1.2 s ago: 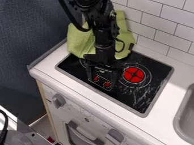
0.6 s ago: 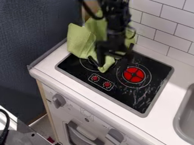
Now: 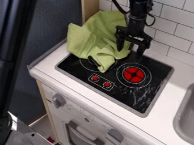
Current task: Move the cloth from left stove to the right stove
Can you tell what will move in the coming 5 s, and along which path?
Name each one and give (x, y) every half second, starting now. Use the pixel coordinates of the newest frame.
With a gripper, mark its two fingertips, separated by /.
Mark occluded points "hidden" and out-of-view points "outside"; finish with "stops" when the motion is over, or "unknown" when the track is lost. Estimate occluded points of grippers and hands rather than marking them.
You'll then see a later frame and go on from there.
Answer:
green cloth: (101, 40) (101, 40) (101, 41) (100, 42) (110, 48) (122, 55) (134, 62) (139, 65) (140, 65) (142, 66) (142, 66)
robot gripper: (119, 51)/(138, 58) (119, 53)/(135, 60) (122, 55)/(132, 60) (125, 58)/(129, 60) (139, 66)/(143, 68) (157, 76)/(161, 78) (174, 86)/(179, 87) (180, 87)/(190, 91) (177, 82)/(193, 88) (166, 71)/(188, 79) (144, 58)/(169, 65)

